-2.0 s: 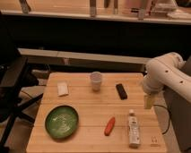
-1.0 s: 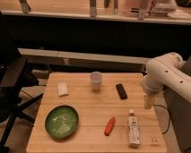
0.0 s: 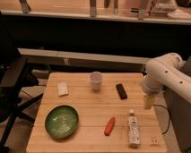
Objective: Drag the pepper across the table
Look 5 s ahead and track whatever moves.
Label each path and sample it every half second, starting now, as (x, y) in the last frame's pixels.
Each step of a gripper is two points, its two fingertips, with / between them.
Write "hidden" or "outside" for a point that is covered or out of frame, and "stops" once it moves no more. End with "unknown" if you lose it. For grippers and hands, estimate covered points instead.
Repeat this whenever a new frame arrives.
robot's right gripper: (146, 109)/(139, 88) (141, 113)/(132, 92) (135, 117)/(125, 97) (133, 122)/(120, 102) (128, 124)/(115, 104) (126, 127)/(111, 108) (124, 128)/(108, 110) (121, 129)/(105, 113) (119, 131)/(101, 116) (119, 134)/(101, 119) (118, 136)/(101, 121)

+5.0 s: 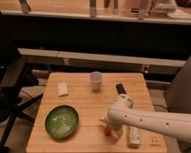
red pepper: (110, 127) (110, 127) (110, 127) (110, 127) (110, 127) (113, 125) (118, 122) (122, 119) (124, 117) (125, 117) (126, 115)
robot's right gripper: (118, 136)/(101, 121) (118, 137)/(101, 122) (118, 137)/(101, 122) (117, 136)/(102, 123) (112, 132)/(106, 127) (114, 126)/(113, 125) (117, 124)/(116, 123) (121, 121)/(120, 120) (125, 121)/(124, 120) (126, 119)/(125, 118) (126, 118)/(125, 117)

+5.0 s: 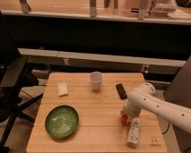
red pepper: (126, 115) (127, 113) (127, 113) (125, 112) (124, 112) (121, 111) (119, 110) (117, 110) (112, 112) (111, 113) (110, 113)
robot's right gripper: (126, 118)/(125, 117) (128, 117)/(127, 116) (127, 115)/(126, 114) (125, 114)/(123, 113) (124, 114)/(123, 113) (121, 113)/(120, 112) (119, 113)/(118, 112) (117, 113)/(115, 112) (112, 114)/(111, 114) (111, 115)/(110, 114) (111, 115)/(109, 115)

